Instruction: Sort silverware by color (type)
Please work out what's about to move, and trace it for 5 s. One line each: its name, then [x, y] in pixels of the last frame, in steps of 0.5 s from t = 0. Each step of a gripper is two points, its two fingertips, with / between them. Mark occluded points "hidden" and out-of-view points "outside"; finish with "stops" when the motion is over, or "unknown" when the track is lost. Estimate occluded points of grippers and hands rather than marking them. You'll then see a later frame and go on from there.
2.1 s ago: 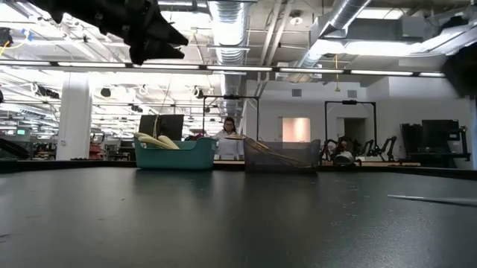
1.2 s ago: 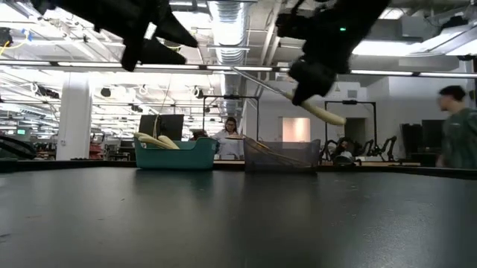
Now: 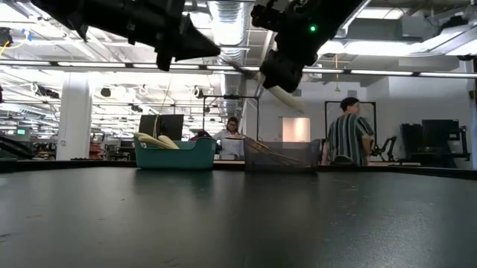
knife with cream handle: [261, 80] [194, 95] [172, 127] [165, 146] stops
gold fork: hidden hidden hidden hidden hidden hidden hidden [429, 127] [313, 78] [236, 42] [221, 40]
left gripper: [221, 50]/[219, 53] [176, 62]/[174, 64] [155, 93]/[154, 96] [150, 109]/[139, 113] [160, 51]/[158, 62] [156, 38]/[157, 48] [158, 50]/[157, 58] [165, 68]/[166, 77] [178, 36]/[182, 48] [186, 11]/[196, 23] [207, 7]/[213, 18]
right gripper: [267, 88]/[263, 82] [273, 77]/[270, 74] [290, 92]/[287, 89] [375, 98]/[362, 98] [420, 65]/[414, 60] outside outside [476, 149]/[476, 143] [317, 88]/[313, 83] [237, 52]/[232, 45] [224, 39]/[219, 31]

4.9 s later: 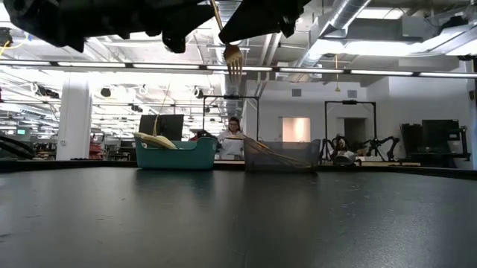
gold fork: [224, 36] [209, 57] [84, 49] hidden hidden hidden hidden hidden hidden hidden hidden
left gripper: [207, 0]/[215, 12] [207, 36]/[208, 42] outside outside outside [92, 16]/[93, 22] [128, 34]/[129, 40] [143, 31]/[144, 36] [130, 43]/[131, 48] [123, 46]/[124, 53] [121, 44]/[123, 52]
right gripper: [224, 43]/[219, 35] [223, 21]/[220, 15] outside [313, 18]/[309, 13] [328, 15]/[325, 10] [353, 9]/[351, 4] [331, 33]/[330, 28] [331, 36]/[330, 31] [346, 42]/[346, 37] [359, 49]/[360, 43] [371, 55]/[373, 49]

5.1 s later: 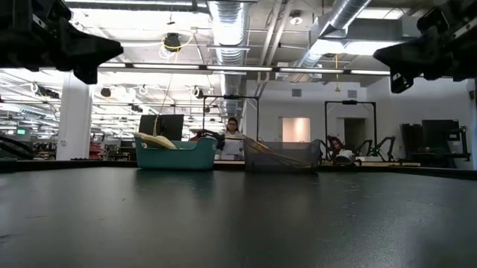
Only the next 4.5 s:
right gripper: [373, 57]/[376, 51] [378, 57]/[379, 51] [381, 69]/[382, 63] [379, 74]/[381, 69] stops

